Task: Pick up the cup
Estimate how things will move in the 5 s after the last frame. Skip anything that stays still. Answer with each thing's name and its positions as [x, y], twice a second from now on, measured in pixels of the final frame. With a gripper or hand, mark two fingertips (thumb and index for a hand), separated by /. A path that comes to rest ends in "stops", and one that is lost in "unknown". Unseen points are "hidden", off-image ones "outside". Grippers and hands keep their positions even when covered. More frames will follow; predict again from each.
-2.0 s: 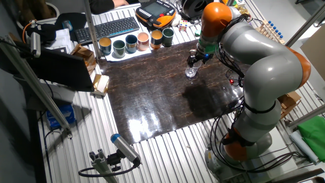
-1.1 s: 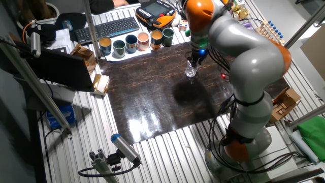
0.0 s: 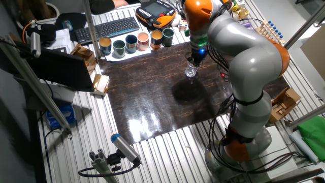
gripper: [195, 66]/[197, 62] [195, 66]/[197, 62] [195, 66]/[197, 62] [196, 66]/[198, 62] [196, 65]/[199, 62] [194, 62]/[200, 60] [192, 60]/[201, 59] [190, 60]/[201, 57] stops

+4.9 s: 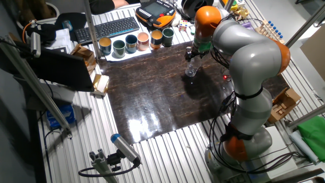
gripper: [188, 62]/[201, 58] [191, 63]/[204, 59] [193, 63]/[206, 60] [191, 61]/[204, 58] [192, 60]/[205, 57] [192, 59]/[205, 57] [192, 59]/[205, 57] [192, 60]/[205, 59] [193, 63]/[203, 62] [196, 64]/[200, 63] [196, 64]/[198, 64]

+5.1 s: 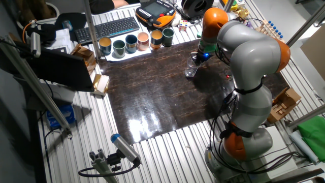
clear plastic cup: [192, 67] [192, 66] [193, 66] [194, 66] [194, 66] [194, 67] [194, 67] [196, 66] [200, 63] [204, 62] [206, 60]
dark blue mug: [131, 44] [131, 44] [131, 44] [131, 44] [131, 44] [131, 42] [132, 34] [127, 30] [131, 36] [131, 39] [131, 41]
gripper: [197, 64]/[198, 64] [197, 63]/[199, 63] [198, 63]/[199, 62] [199, 63]/[200, 63] [200, 64]/[201, 63] [200, 64]/[201, 64] [200, 64]/[201, 64] [201, 63]/[202, 62] [205, 60]/[206, 59] [209, 58]/[211, 57] [212, 56]/[213, 55]
hand: outside outside [133, 21]/[132, 27] [137, 24]/[135, 29] [139, 27]/[136, 31] [129, 28]/[127, 33] [127, 25]/[125, 28] [122, 20]/[120, 23] [126, 27]/[124, 30] [127, 31]/[125, 34] [123, 23]/[121, 29]

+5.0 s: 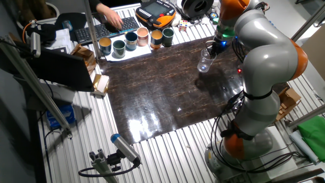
hand: [123, 23]/[121, 29] [113, 12]/[111, 15] [114, 13]/[111, 16] [114, 13]/[111, 16] [114, 13]/[111, 16] [114, 13]/[111, 16] [114, 13]/[111, 16] [114, 13]/[111, 16] [114, 13]/[111, 16] [117, 17]/[114, 21] [125, 28]/[123, 31]

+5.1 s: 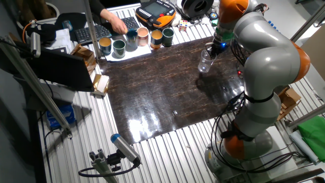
dark blue mug: [132, 38] [125, 21] [125, 22] [127, 29] [132, 41] stops
pale green mug: [119, 49] [119, 49] [119, 49] [119, 49] [119, 49] [118, 45] [114, 34] [114, 32] [116, 36] [118, 43] [121, 49]
hand: [127, 30]/[124, 33] [120, 11]/[118, 15] [120, 13]/[118, 16] [123, 19]/[120, 23] [126, 34]/[123, 37] [120, 33]/[117, 35] [115, 23]/[111, 25] [115, 20]/[111, 23] [117, 20]/[114, 23] [120, 19]/[118, 23] [123, 18]/[122, 23]

